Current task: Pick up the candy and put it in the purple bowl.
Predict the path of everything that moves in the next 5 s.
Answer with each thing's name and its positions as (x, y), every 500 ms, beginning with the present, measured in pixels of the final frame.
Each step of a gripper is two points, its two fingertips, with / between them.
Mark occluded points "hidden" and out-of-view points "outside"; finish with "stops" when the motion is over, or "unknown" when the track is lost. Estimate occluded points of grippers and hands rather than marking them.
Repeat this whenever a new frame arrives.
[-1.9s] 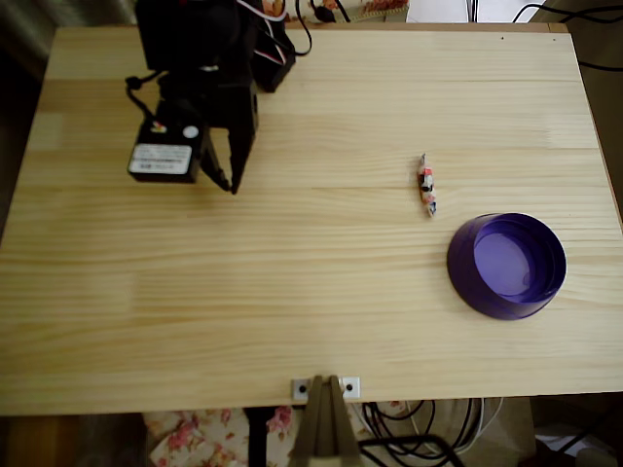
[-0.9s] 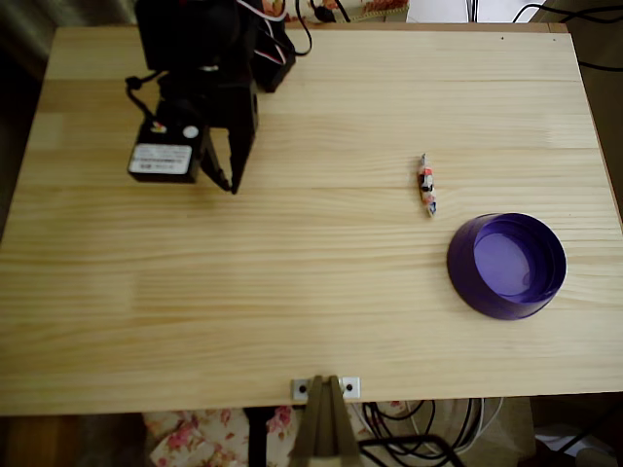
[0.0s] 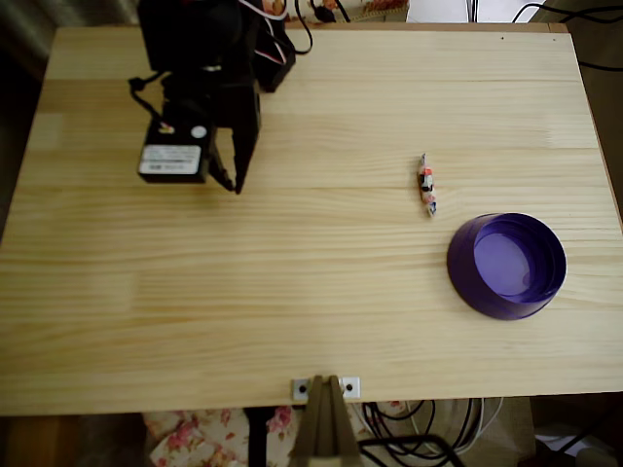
gripper: (236, 192)/(236, 192) (227, 191)/(227, 191) (239, 156)/(239, 156) (280, 136)/(280, 136) (320, 129)/(320, 129) (373, 138)/(373, 137) (410, 145)/(410, 145) (446, 149)/(446, 149) (446, 164)/(445, 164) (454, 174)/(429, 170) (436, 191)/(409, 186)

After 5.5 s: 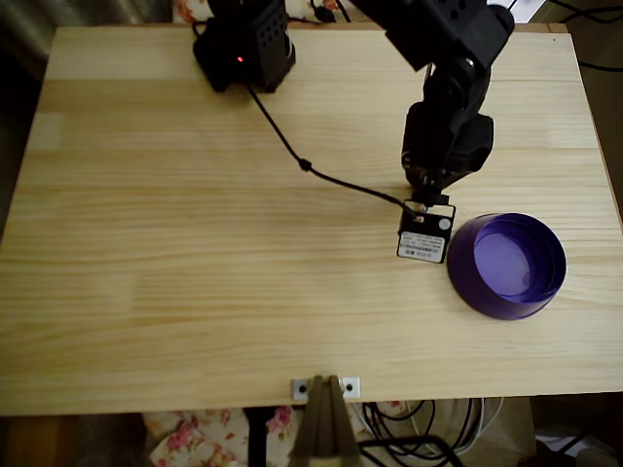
wrapped candy: (425, 185) (467, 207) (508, 228) (531, 252) (514, 269) (519, 259) stops
gripper: (432, 193)/(422, 191) (465, 187)/(453, 187) (540, 225)/(527, 230) (550, 262)/(537, 267) (548, 264)/(518, 274) (543, 262)/(539, 263) (493, 243)/(493, 244) (386, 241)/(386, 241) (247, 224)/(247, 224) (201, 190)/(201, 190) (210, 188)/(210, 188)

